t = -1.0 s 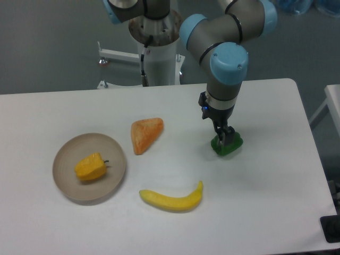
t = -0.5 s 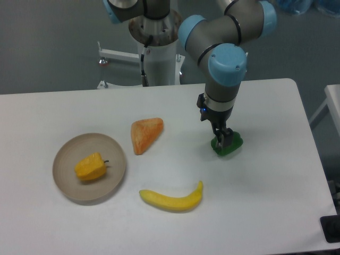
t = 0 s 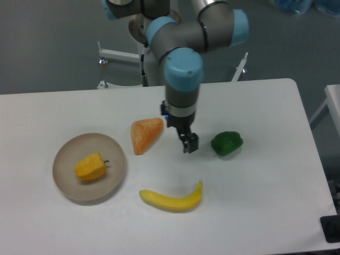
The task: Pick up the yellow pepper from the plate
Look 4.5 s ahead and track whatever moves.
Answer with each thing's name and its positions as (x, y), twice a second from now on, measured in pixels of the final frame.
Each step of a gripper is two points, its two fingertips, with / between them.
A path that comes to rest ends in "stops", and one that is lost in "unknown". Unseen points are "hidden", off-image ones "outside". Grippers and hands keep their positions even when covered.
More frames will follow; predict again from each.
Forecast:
yellow pepper: (91, 167) (91, 167) (91, 167) (91, 166) (91, 166) (96, 163) (136, 144) (178, 124) (207, 117) (216, 119)
gripper: (187, 150)/(171, 127) (144, 162)/(127, 141) (110, 168)/(96, 147) (98, 174)/(87, 152) (97, 171)/(93, 163) (100, 164)/(98, 162) (144, 138)/(141, 136) (182, 125)/(180, 122) (217, 116)/(216, 113) (222, 122)/(221, 119)

